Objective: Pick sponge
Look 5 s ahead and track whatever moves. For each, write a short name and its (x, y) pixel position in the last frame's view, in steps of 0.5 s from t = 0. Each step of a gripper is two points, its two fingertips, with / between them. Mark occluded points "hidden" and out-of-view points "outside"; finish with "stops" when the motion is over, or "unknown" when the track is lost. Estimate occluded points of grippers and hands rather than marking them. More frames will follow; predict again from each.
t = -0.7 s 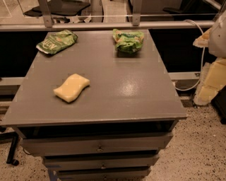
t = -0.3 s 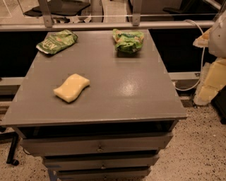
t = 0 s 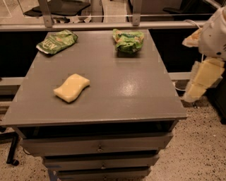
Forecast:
robot gripper: (186, 100)/(183, 43) (153, 95)/(145, 42) (129, 93)/(120, 41) (111, 93)/(101, 42) (93, 92)/(82, 42) (84, 96)/(73, 48) (76, 99)/(64, 53) (72, 101)/(59, 58) (76, 101)/(64, 59) (80, 102)/(67, 61) (77, 101)/(67, 67)

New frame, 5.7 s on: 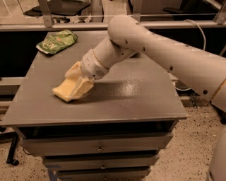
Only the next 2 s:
yellow sponge: (70, 88) (68, 84) (67, 75) (66, 65) (65, 54)
robot gripper: (72, 98)/(66, 77) (70, 93)/(64, 75) (68, 84)/(62, 69) (66, 73)/(62, 61) (64, 61)/(61, 53)

